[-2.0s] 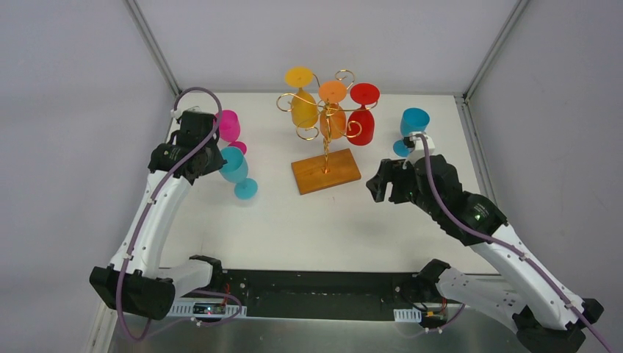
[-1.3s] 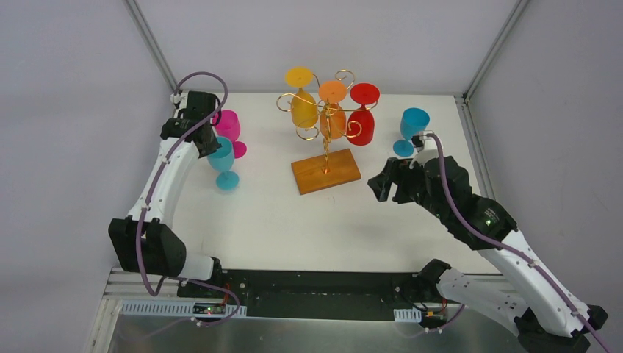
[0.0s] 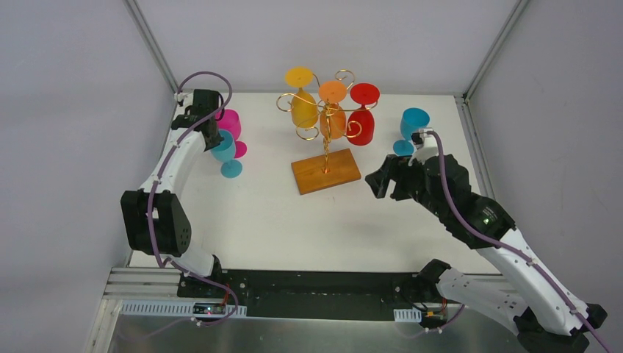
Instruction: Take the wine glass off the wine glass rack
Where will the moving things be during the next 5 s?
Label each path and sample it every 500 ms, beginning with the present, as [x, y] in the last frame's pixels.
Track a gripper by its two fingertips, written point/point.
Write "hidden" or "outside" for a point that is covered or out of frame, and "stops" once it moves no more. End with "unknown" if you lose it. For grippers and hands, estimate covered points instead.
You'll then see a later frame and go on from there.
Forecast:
robot's left gripper: [207, 146]/[209, 145] [207, 147]/[213, 145] [201, 140]/[210, 136] [202, 138]/[212, 134] [204, 138]/[217, 132] stops
robot's right gripper: [368, 176]/[391, 173] [366, 156]/[391, 154] [372, 121]/[400, 124] [385, 92]/[403, 103] [385, 82]/[395, 93] [377, 84]/[384, 93] [375, 87]/[377, 91] [373, 88]/[374, 90] [372, 88]/[372, 88] [374, 89]/[374, 89] [381, 91]/[381, 91]

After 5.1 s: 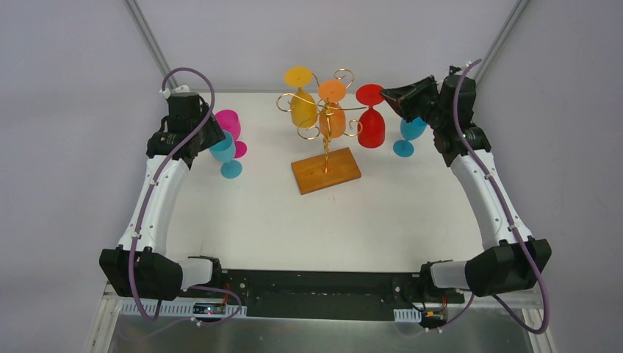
red wine glass: [371, 117] [369, 119] [362, 116] [358, 108] [362, 107] [376, 109] [385, 124] [381, 150] [369, 177] [355, 197] [336, 205]
robot's left gripper: [206, 139]/[220, 133] [206, 139]/[220, 133] [206, 140]/[220, 133] [206, 140]/[220, 133] [206, 140]/[221, 133] [206, 140]/[222, 133] [215, 144]/[233, 135] [238, 163]/[254, 154] [273, 186]/[288, 180] [285, 205]/[298, 196] [299, 217]/[310, 205]
robot's right gripper: [382, 92]/[382, 92] [381, 93]/[381, 93] [373, 91]/[373, 91] [369, 79]/[369, 79] [372, 81]/[372, 81] [390, 81]/[390, 81] [400, 100]/[400, 100] [395, 124]/[395, 124] [365, 162]/[365, 162] [352, 190]/[352, 190] [330, 212]/[330, 212]

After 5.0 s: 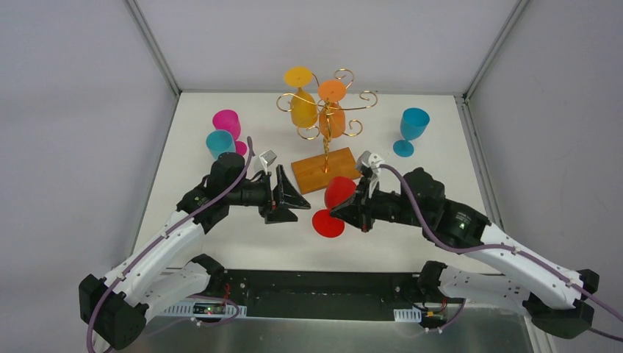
red wine glass: [336, 205] [313, 211] [302, 202] [301, 197] [301, 195] [300, 201] [298, 210] [296, 218] [294, 223] [292, 228] [290, 233]
robot's left gripper: [299, 217]/[310, 205] [301, 218]/[310, 205] [302, 219]/[308, 208] [303, 218]/[306, 213] [304, 217]/[304, 216] [304, 219]/[304, 219] [299, 230]/[299, 230] [291, 245]/[291, 245] [286, 253]/[285, 254] [284, 256]/[284, 256] [283, 258]/[283, 258]
robot's right gripper: [330, 212]/[330, 212] [307, 231]/[307, 231] [294, 228]/[294, 228] [292, 223]/[292, 223] [289, 221]/[289, 221] [288, 229]/[291, 216] [303, 213]/[313, 195] [318, 187]/[332, 175] [312, 197]/[322, 188] [305, 209]/[312, 202] [305, 215]/[306, 213]

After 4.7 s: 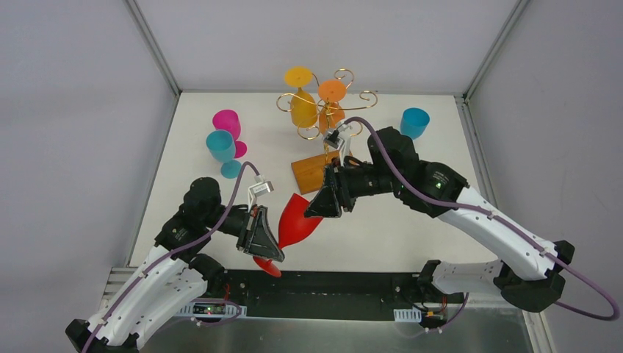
red wine glass: [291, 230] [290, 234] [296, 237] [325, 229] [371, 192] [404, 165] [408, 158] stops
robot's left gripper: [284, 256]/[284, 257] [283, 259]/[282, 259] [285, 254]/[283, 258] [290, 244]/[288, 249] [290, 234]/[294, 239] [284, 232]/[289, 238] [281, 231]/[288, 237] [281, 231]/[287, 237] [280, 232]/[287, 237] [278, 228]/[288, 234] [281, 199]/[293, 203]
robot's right gripper: [305, 213]/[309, 207] [305, 215]/[305, 215] [305, 220]/[305, 220] [335, 219]/[335, 219] [378, 181]/[378, 181] [403, 150]/[403, 150] [408, 143]/[408, 143] [406, 142]/[406, 142] [405, 142]/[406, 142] [403, 132]/[414, 135] [412, 122]/[427, 127]

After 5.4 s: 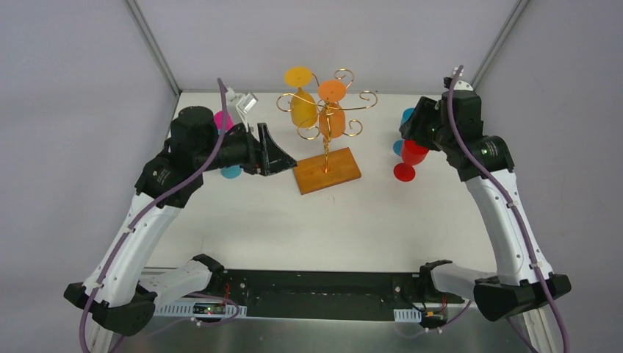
yellow wine glass: [302, 98] [302, 98] [302, 98] [302, 98] [301, 98] [300, 97] [300, 95] [301, 90] [304, 87] [308, 88] [310, 99]
robot's left gripper: [283, 158]/[297, 161] [274, 116]/[286, 111] [274, 87]/[284, 76] [283, 85]/[289, 75] [286, 79]/[290, 72] [290, 72]/[291, 70] [292, 70]/[292, 70] [292, 66]/[292, 66] [294, 61]/[294, 61] [301, 61]/[301, 61] [303, 74]/[303, 74]
robot's right gripper: [402, 128]/[418, 133] [397, 132]/[411, 137] [405, 155]/[417, 157] [409, 166]/[419, 167] stops

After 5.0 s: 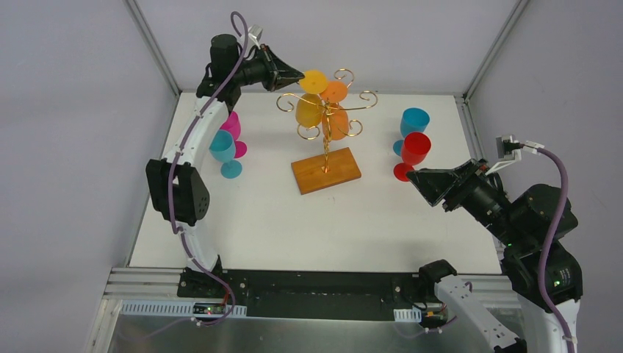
yellow wine glass: [311, 99] [299, 99] [278, 99] [266, 110] [268, 135] [281, 176] [291, 208] [303, 222] [308, 223] [308, 219] [306, 216]
robot's left gripper: [304, 73]/[304, 73] [291, 74]/[291, 74] [264, 74]/[264, 74] [255, 85]/[255, 85] [255, 118]/[255, 118] [269, 163]/[269, 163] [286, 200]/[286, 200] [305, 224]/[305, 224] [314, 233]/[314, 233] stops
robot's right gripper: [407, 170]/[418, 169] [408, 169]/[418, 169] [405, 165]/[415, 166] [397, 161]/[407, 165] [380, 167]/[387, 172] [349, 189]/[357, 192] [338, 203]/[346, 209] [324, 212]/[332, 219] [309, 218]/[315, 228] [302, 228]/[306, 234] [300, 232]/[301, 233]

